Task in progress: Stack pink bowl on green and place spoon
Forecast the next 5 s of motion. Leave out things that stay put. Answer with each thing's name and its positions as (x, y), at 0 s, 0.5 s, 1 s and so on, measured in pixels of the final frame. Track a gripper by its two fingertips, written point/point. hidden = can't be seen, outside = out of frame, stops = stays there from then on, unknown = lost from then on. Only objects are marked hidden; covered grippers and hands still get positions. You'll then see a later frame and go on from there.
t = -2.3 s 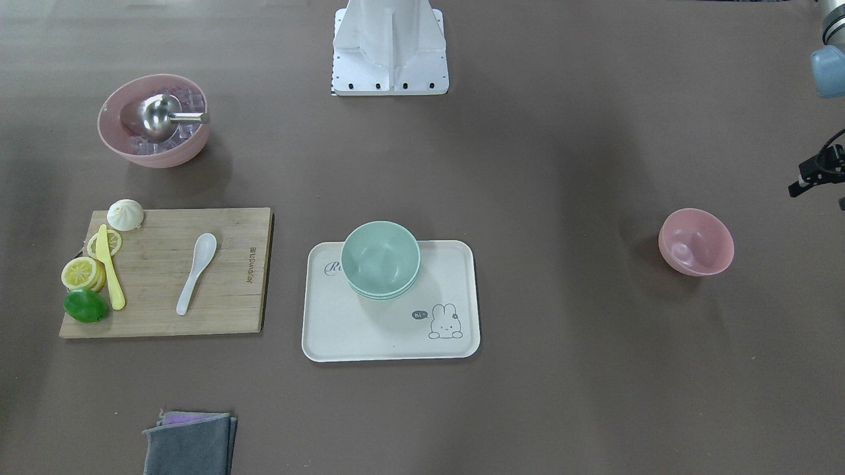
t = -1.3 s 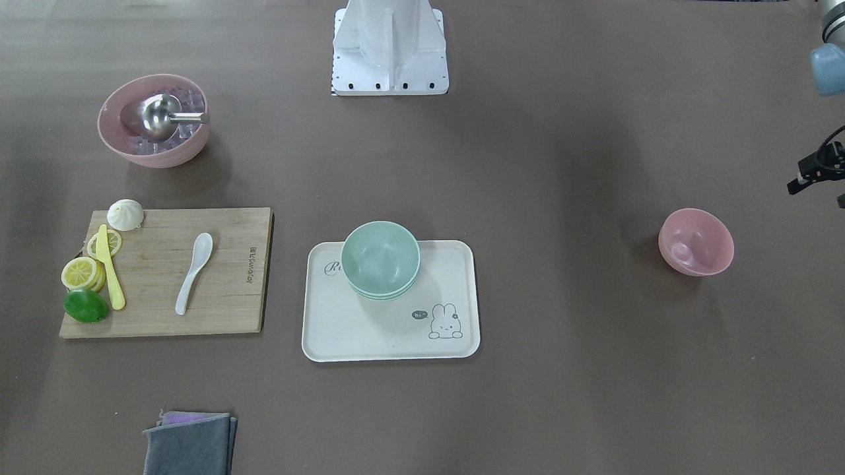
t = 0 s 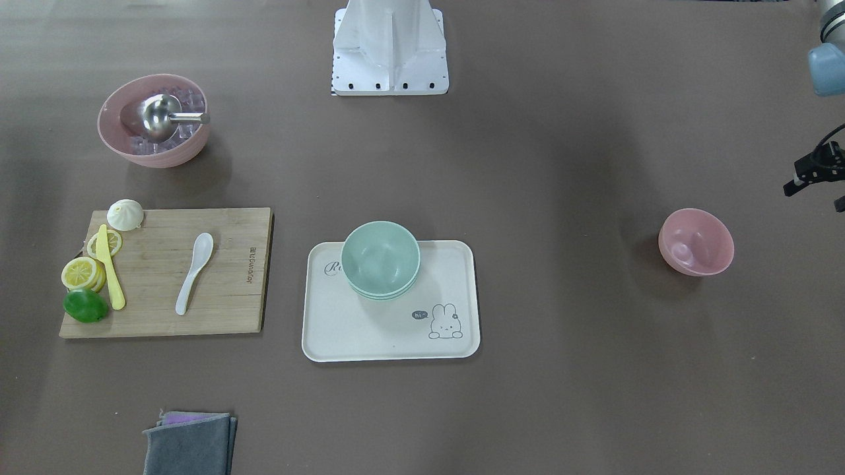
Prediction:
small pink bowl: (696, 243) (696, 243) (696, 243) (696, 243) (696, 243) (696, 243) (690, 243) (683, 244) (675, 244) (544, 239) (478, 240)
robot's left gripper: (836, 207)/(789, 193) (836, 208)/(789, 194) (834, 209)/(787, 195) (832, 210)/(785, 194) (829, 210)/(783, 195) (786, 221)/(745, 209) (757, 247)/(720, 235) (734, 249)/(710, 241) (709, 254)/(707, 253) (574, 247)/(573, 247) (446, 231)/(444, 230)
robot's right gripper: outside outside outside outside outside outside outside outside outside (58, 224)/(4, 240) (174, 243)/(123, 249)

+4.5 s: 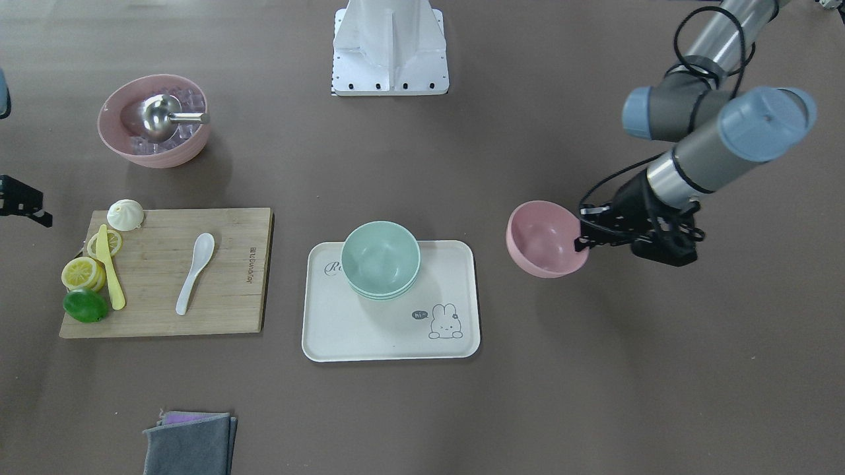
small pink bowl: (547, 239) (481, 240) (415, 241) (377, 246) (381, 257) stops
white spoon: (195, 270) (195, 270) (195, 270) (195, 270) (195, 270) (214, 270) (254, 268) (338, 263) (362, 264) (375, 266) (368, 267)
robot's left gripper: (582, 248)/(580, 248) (450, 231)/(448, 231) (420, 238)/(418, 238) (419, 245)/(417, 245) (437, 255)/(407, 252) (464, 260)/(413, 257) (526, 251)/(475, 242) (582, 250)/(531, 238) (586, 252)/(535, 240) (585, 251)/(534, 240) (630, 253)/(579, 240)
robot's right gripper: (51, 224)/outside (171, 242)/(119, 249) (198, 267)/(147, 271) (202, 272)/(152, 275) (214, 276)/(171, 275) (206, 279)/(196, 279) (260, 280)/(249, 280) (368, 277)/(357, 274) (388, 276)/(378, 273) (383, 278)/(366, 274) (166, 285)/(116, 278)

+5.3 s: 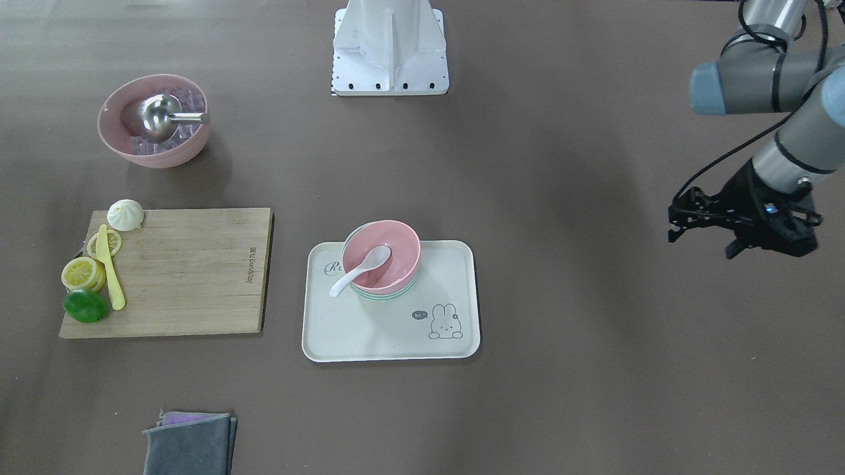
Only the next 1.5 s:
robot's left gripper: (722, 254)/(670, 238) (838, 237)/(784, 222) outside/(814, 214) outside/(815, 214)

